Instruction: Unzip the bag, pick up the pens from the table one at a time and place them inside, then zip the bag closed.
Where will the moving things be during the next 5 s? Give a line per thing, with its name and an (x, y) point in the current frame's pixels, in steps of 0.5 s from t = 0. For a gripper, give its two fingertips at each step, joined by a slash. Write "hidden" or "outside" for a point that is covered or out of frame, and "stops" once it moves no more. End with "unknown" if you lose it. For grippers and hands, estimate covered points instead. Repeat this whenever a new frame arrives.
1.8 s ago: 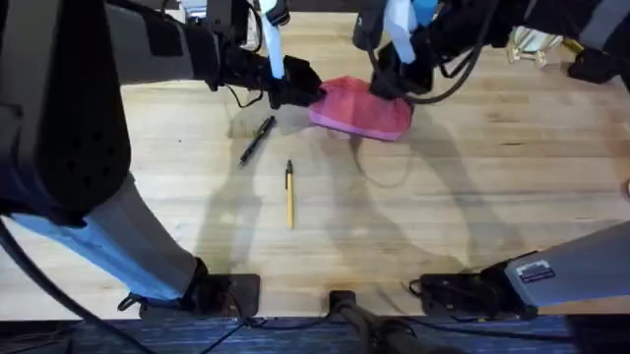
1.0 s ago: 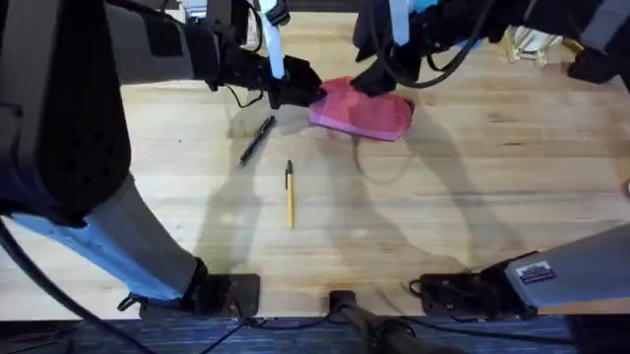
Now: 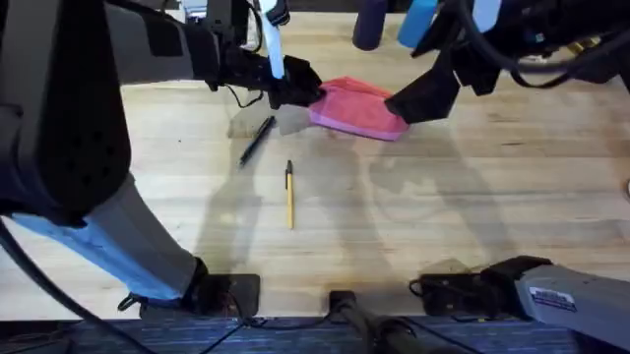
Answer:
robot's right gripper: (383, 96)/(410, 52) (401, 109)/(443, 85) (402, 108)/(445, 86) (398, 109)/(441, 88) (383, 116)/(425, 107) (378, 113)/(419, 109) (369, 116)/(408, 114) (373, 107)/(412, 107) (380, 111)/(407, 113) (389, 113)/(402, 114) (399, 111)/(405, 112)

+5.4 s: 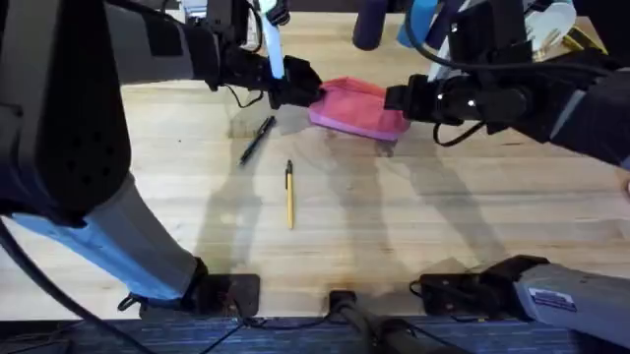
robot's left gripper: (328, 90)/(328, 90) (328, 90)/(328, 90) (328, 90)/(328, 90) (328, 90)/(328, 90) (328, 90)/(328, 90) (328, 90)/(328, 90) (328, 90)/(328, 90) (328, 90)/(328, 90) (328, 90)/(328, 90) (325, 74)/(335, 108) (327, 63)/(337, 100)
robot's right gripper: (394, 103)/(407, 105) (397, 108)/(398, 108) (400, 103)/(400, 103) (379, 84)/(379, 84) (357, 69)/(357, 69) (334, 66)/(334, 66) (313, 55)/(313, 55) (336, 77)/(339, 77) (340, 99)/(383, 86) (351, 90)/(397, 77) (359, 83)/(405, 65)

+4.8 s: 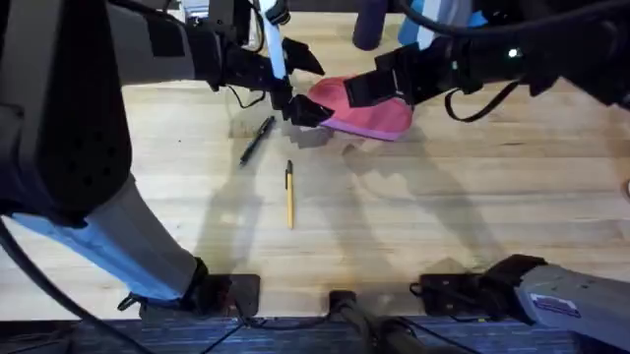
robot's left gripper: (326, 74)/(336, 108) (314, 29)/(335, 63) (297, 30)/(329, 61) (311, 49)/(342, 83) (307, 48)/(338, 82) (306, 48)/(338, 82) (307, 48)/(338, 82) (306, 48)/(338, 82) (306, 48)/(338, 82) (306, 48)/(338, 82) (305, 56)/(336, 89)
robot's right gripper: (353, 90)/(398, 74) (377, 74)/(425, 54) (375, 76)/(420, 52) (389, 58)/(407, 44) (395, 56)/(395, 56) (381, 87)/(381, 87) (375, 85)/(375, 85) (371, 98)/(371, 98) (362, 115)/(383, 83) (362, 115)/(383, 84) (366, 105)/(392, 72)

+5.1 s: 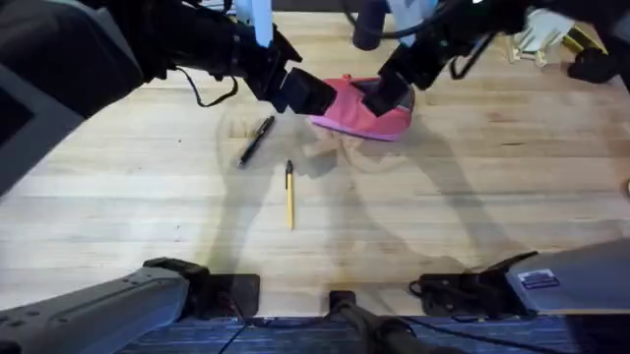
black pen: (258, 140) (258, 140) (258, 140) (258, 140) (258, 140) (258, 140) (256, 140) (256, 134) (272, 74) (312, 47) (359, 63)
robot's left gripper: (303, 59)/(334, 91) (261, 89)/(297, 113) (238, 105)/(277, 128) (241, 123)/(278, 143) (237, 133)/(272, 150) (238, 135)/(271, 151) (249, 139)/(261, 146) (254, 141)/(254, 141) (264, 71)/(264, 71) (318, 25)/(318, 25) (377, 39)/(377, 39)
robot's right gripper: (369, 102)/(397, 68) (382, 95)/(416, 58) (382, 94)/(416, 59) (382, 94)/(416, 59) (386, 88)/(424, 51) (394, 79)/(435, 39) (394, 79)/(435, 39) (394, 79)/(435, 39) (408, 68)/(456, 23) (434, 88)/(487, 40) (472, 93)/(537, 39)

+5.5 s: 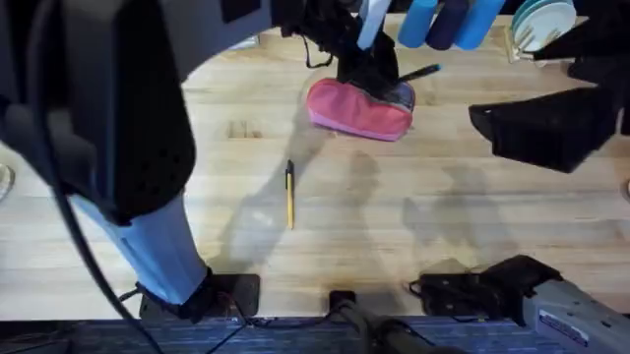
black pen: (406, 79) (395, 92) (371, 96) hidden hidden hidden hidden hidden hidden hidden hidden
robot's left gripper: (401, 80)/(401, 81) (391, 94)/(391, 94) (366, 99)/(366, 103) (362, 75)/(364, 114) (342, 61)/(362, 96) (311, 88)/(343, 110) (279, 100)/(314, 125) (252, 143)/(297, 155) (260, 162)/(308, 165) (268, 169)/(315, 167) (262, 188)/(306, 185)
robot's right gripper: (471, 101)/(535, 49) (471, 101)/(535, 49) (471, 101)/(535, 49) (471, 101)/(535, 49) (471, 101)/(535, 49) (471, 101)/(535, 49) (459, 82)/(522, 32) stops

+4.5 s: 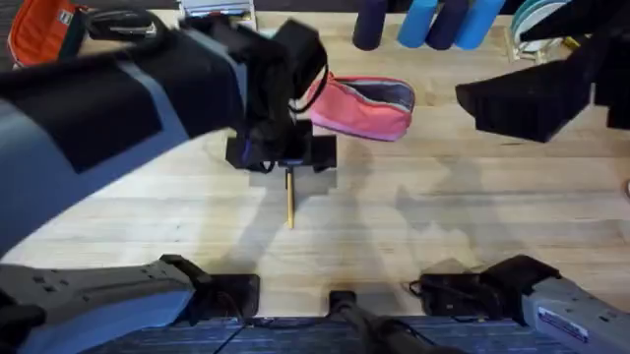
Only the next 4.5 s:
yellow pen with black cap: (289, 195) (288, 194) (287, 194) (287, 179) (287, 144) (317, 80) (368, 60) (396, 78) (391, 88) (367, 94)
robot's left gripper: (268, 169)/(315, 167) (262, 188)/(306, 185) (266, 189)/(304, 188) (285, 188)/(286, 188) (287, 153)/(287, 153) (317, 58)/(317, 58) (379, 49)/(379, 49) (406, 79)/(406, 79) (401, 93)/(401, 93) (369, 93)/(369, 93)
robot's right gripper: (458, 80)/(521, 30) (458, 80)/(521, 30) (458, 80)/(521, 30) (458, 80)/(521, 30) (458, 80)/(521, 30) (459, 100)/(519, 51) (460, 114)/(518, 66) (479, 117)/(542, 64) stops

